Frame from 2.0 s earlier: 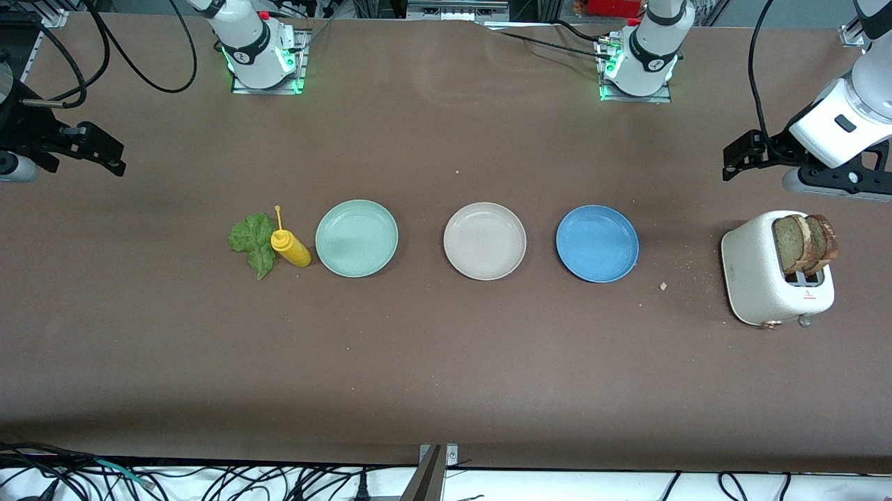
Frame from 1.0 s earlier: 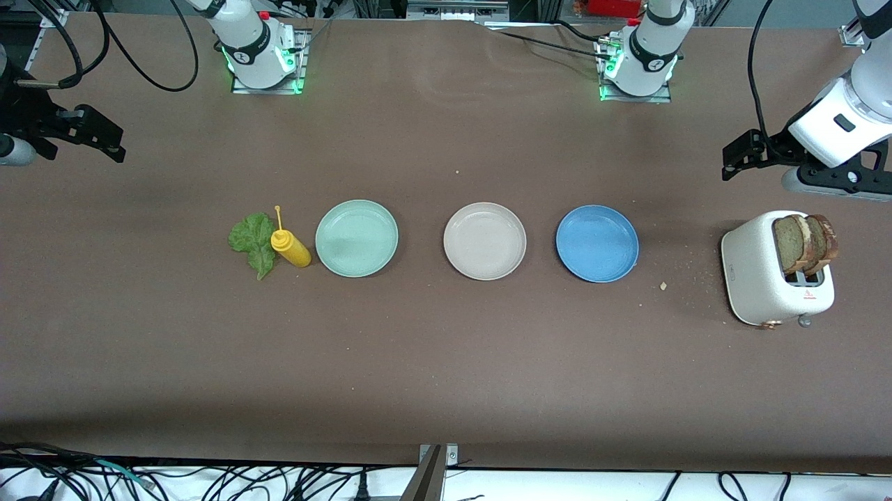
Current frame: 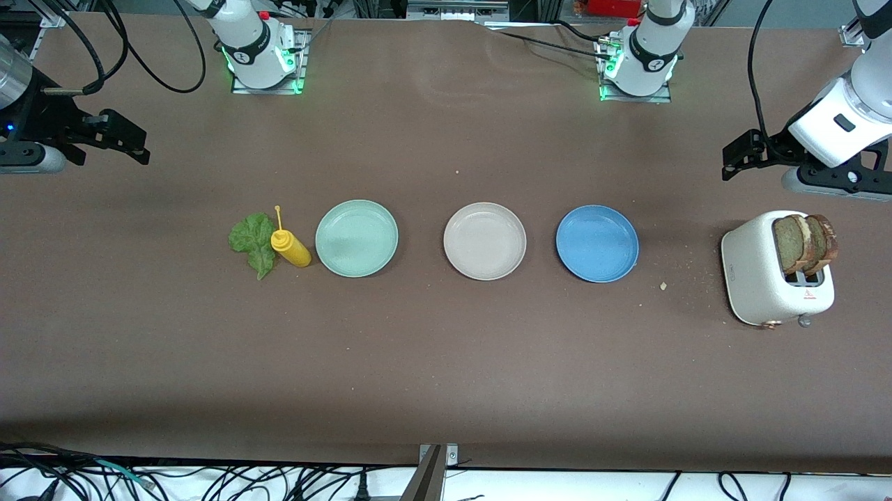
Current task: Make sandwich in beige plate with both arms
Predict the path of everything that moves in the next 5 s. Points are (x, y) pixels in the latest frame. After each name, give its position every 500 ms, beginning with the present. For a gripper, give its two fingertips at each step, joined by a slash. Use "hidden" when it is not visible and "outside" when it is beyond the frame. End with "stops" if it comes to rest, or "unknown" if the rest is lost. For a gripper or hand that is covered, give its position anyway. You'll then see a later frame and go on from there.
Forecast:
robot's right gripper: (85, 159)/(144, 159) (93, 166)/(152, 165) (96, 169)/(154, 168) (96, 169)/(154, 167) (98, 169)/(156, 167) (103, 168)/(161, 166) (102, 168)/(161, 166) (104, 167)/(162, 165) (102, 165)/(161, 163) (93, 155)/(152, 154) (94, 155)/(153, 154)

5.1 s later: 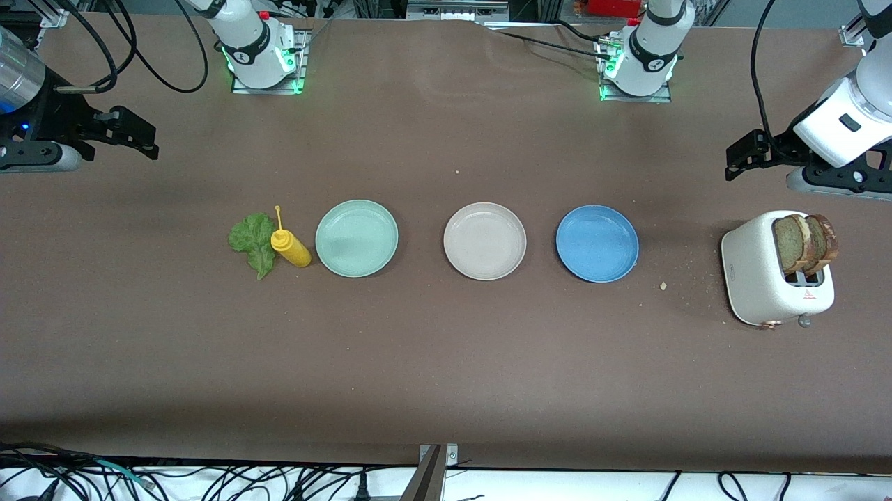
robot's left gripper: (729, 175)/(785, 181) (743, 178)/(799, 182) (769, 203)/(823, 202) (773, 216)/(825, 213) (762, 226)/(810, 223) (770, 233)/(819, 231) (774, 235)/(822, 232) (775, 237)/(814, 234) (796, 234)/(803, 234) (811, 230)/(815, 230) (834, 212)/(839, 212)

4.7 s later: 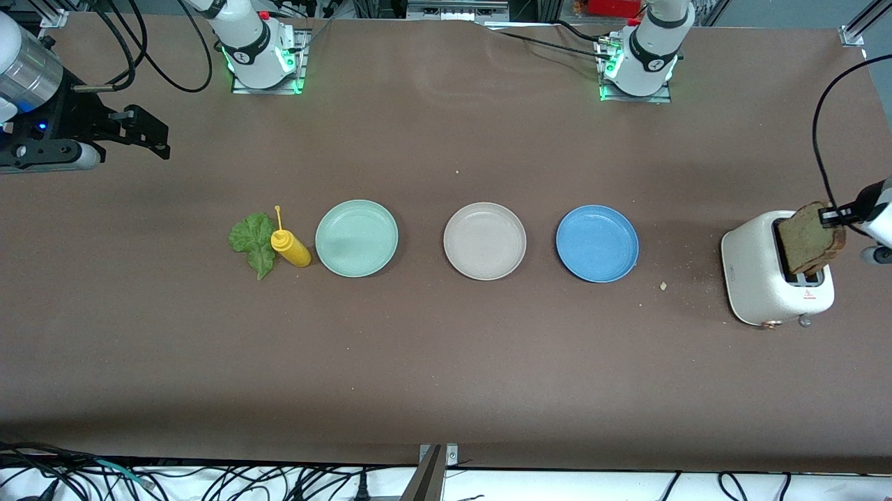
bread slice: (807, 237) (771, 237) (719, 237) (625, 240) (532, 239) (486, 233) (468, 230) (477, 232) (481, 233) (484, 235) (495, 239)
robot's left gripper: (822, 222)/(827, 222) (820, 215)/(825, 215) (732, 216)/(736, 216) (633, 222)/(636, 223) (544, 232)/(547, 232) (490, 227)/(493, 227) (478, 227)/(480, 228) (487, 227)/(489, 228) (495, 228)/(496, 228) (495, 227)/(508, 235) (533, 232)/(552, 246)

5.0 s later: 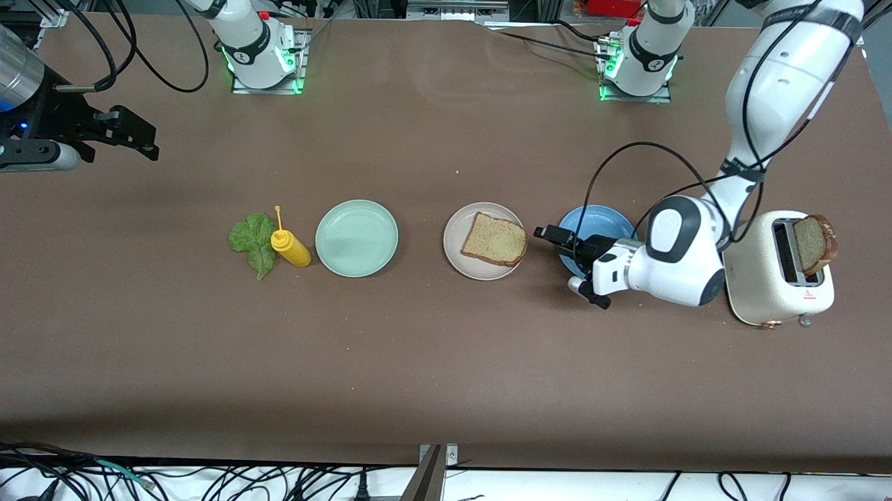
robot's left gripper: (536, 231)/(555, 247) (587, 236)/(614, 256) (612, 237)/(656, 252) (655, 216)/(710, 225) (701, 214)/(758, 218) (722, 213)/(775, 213) (713, 193)/(767, 194) stops
robot's right gripper: (94, 156)/(153, 155) (94, 156)/(153, 155) (94, 156)/(152, 155) (91, 154)/(150, 152) (94, 145)/(153, 144) (93, 139)/(152, 138) (91, 137)/(149, 137) (84, 137)/(143, 137) (118, 172)/(171, 173) (132, 197)/(183, 196) (182, 241)/(221, 216)

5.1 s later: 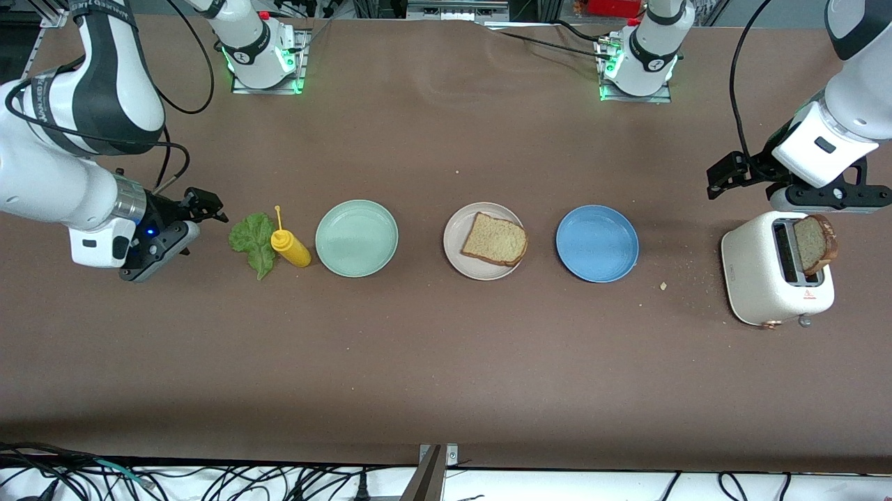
yellow mustard bottle: (290, 246) (290, 246) (290, 246) (290, 246) (290, 246) (290, 246) (290, 246) (295, 252) (295, 260) (294, 245) (330, 216)
robot's right gripper: (186, 251)/(222, 220) (205, 270)/(224, 230) (213, 270)/(225, 231) (259, 267)/(262, 228) (275, 250)/(276, 214) (282, 255)/(285, 220) (287, 262)/(292, 227) (303, 261)/(304, 251) (301, 267)/(302, 262) (296, 249)/(297, 247) (329, 225)/(331, 223)

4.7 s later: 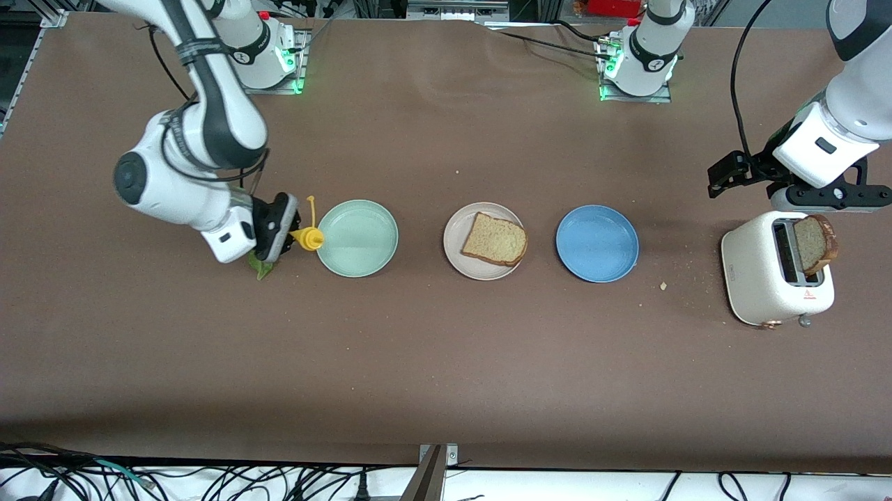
yellow mustard bottle: (307, 238) (351, 197) (391, 171) (416, 178) (426, 190) (428, 192) (425, 196) (390, 205) (329, 219) (278, 234) (281, 244)
robot's left gripper: (712, 192)/(766, 193) (720, 191)/(773, 191) (727, 182)/(782, 182) stops
robot's right gripper: (304, 239)/(305, 237) (356, 210)/(357, 208) (389, 174)/(390, 173) (412, 186)/(413, 184) (424, 196)/(425, 195) (422, 198)/(423, 197) (425, 200)/(426, 199) (388, 206)/(389, 204) (316, 221)/(317, 219) (279, 237)/(279, 234) (290, 247)/(289, 246)

